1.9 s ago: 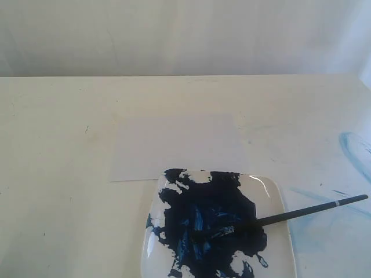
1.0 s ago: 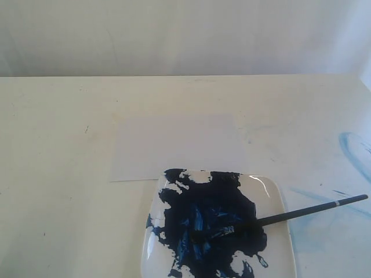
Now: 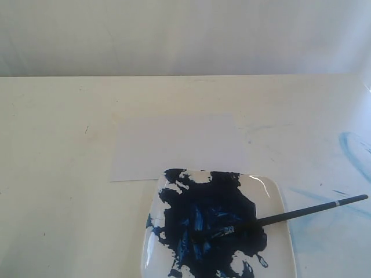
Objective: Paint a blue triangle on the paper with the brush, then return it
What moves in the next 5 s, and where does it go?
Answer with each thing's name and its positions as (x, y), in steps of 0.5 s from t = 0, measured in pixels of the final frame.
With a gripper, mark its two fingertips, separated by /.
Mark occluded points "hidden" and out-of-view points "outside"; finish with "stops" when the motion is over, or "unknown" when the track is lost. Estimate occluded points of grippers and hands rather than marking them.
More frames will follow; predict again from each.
robot's right gripper: outside (343, 201)/(345, 203) (334, 192)/(345, 208) (324, 210)/(333, 228) (323, 208)/(331, 226) (323, 202)/(333, 226) (323, 206)/(333, 231) (322, 198)/(331, 222) (321, 197)/(330, 221) (309, 198)/(319, 221) (307, 198)/(317, 220)

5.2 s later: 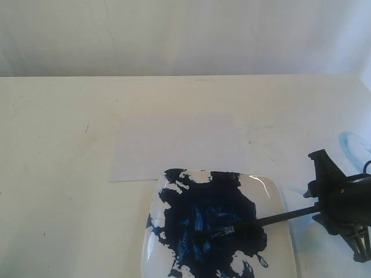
black paintbrush: (280, 217) (280, 217) (280, 217) (280, 217) (280, 217) (280, 216) (281, 209) (289, 172) (302, 122) (282, 93) (265, 101)
robot's right gripper: (308, 197)/(318, 219) (308, 197)/(318, 218) (309, 203)/(316, 220) (311, 203)/(317, 216) (312, 206)/(315, 212) (313, 206)/(315, 212) (313, 200)/(316, 207) (326, 158)/(328, 164) (323, 66)/(328, 69) (276, 55)/(282, 54) (230, 81)/(234, 78)

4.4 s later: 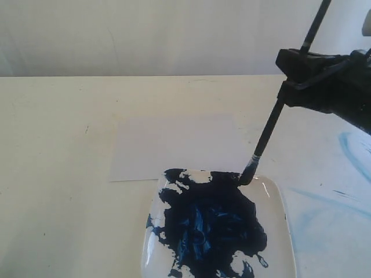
black paintbrush: (286, 92) (268, 99) (251, 107) (233, 115) (234, 115) (235, 115) (238, 109) (245, 91) (254, 76) (269, 76) (270, 79)
robot's right gripper: (280, 57)/(286, 57) (236, 77)/(241, 74) (219, 90)/(223, 87) (218, 92)/(223, 89) (217, 87)/(221, 84) (220, 92)/(224, 89) (219, 91)/(223, 88) (220, 93)/(224, 90) (250, 35)/(256, 32) (256, 41)/(262, 38) (258, 44)/(264, 41)

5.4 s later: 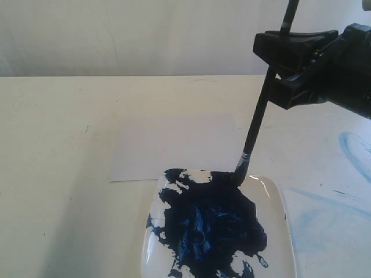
black paintbrush: (270, 81) (271, 83) (265, 91) (261, 91) (263, 79) (266, 36) (223, 17) (190, 54) (193, 56) (190, 62) (191, 64)
robot's left gripper: outside (85, 70)/(86, 70) (115, 137)/(116, 137) (129, 155)/(131, 154) stops
robot's right gripper: (258, 44)/(264, 42) (261, 46)/(266, 44) (256, 54)/(262, 52) (247, 65)/(252, 64) (251, 55)/(256, 54) outside outside (186, 17)/(192, 16) (192, 24)/(198, 25) (189, 32)/(194, 32) (190, 38)/(195, 38)

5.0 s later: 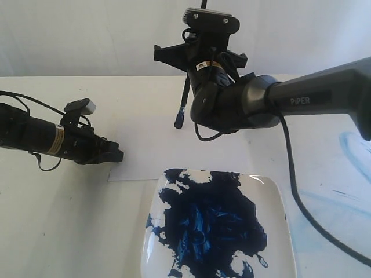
black paintbrush: (191, 64) (198, 68) (207, 68) (216, 69) (221, 67) (216, 63) (199, 54) (190, 43) (178, 47) (187, 64) (166, 63)
robot's right gripper: (190, 38)/(195, 38) (198, 42)/(203, 43) (206, 43)/(211, 43) (216, 42)/(221, 43) (223, 40)/(229, 41) (228, 34)/(233, 35) (161, 21)/(166, 20) (171, 12)/(175, 11) (171, 19)/(176, 18) (182, 31)/(187, 31) (156, 36)/(161, 35)

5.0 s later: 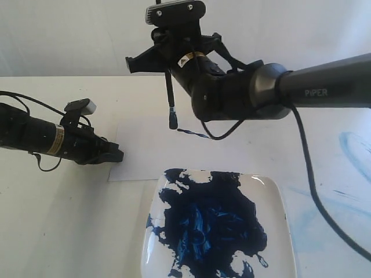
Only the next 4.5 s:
black paintbrush: (166, 63) (170, 61) (185, 59) (190, 71) (188, 61) (197, 62) (207, 62) (216, 63) stops
robot's right gripper: (156, 36)/(161, 35) (155, 39)/(160, 38) (169, 35)/(173, 33) (172, 51)/(176, 48) (171, 40)/(175, 37) (209, 35)/(211, 33) (202, 46)/(204, 43) (203, 45)/(205, 42) (204, 48)/(206, 45) (204, 48)/(206, 46)

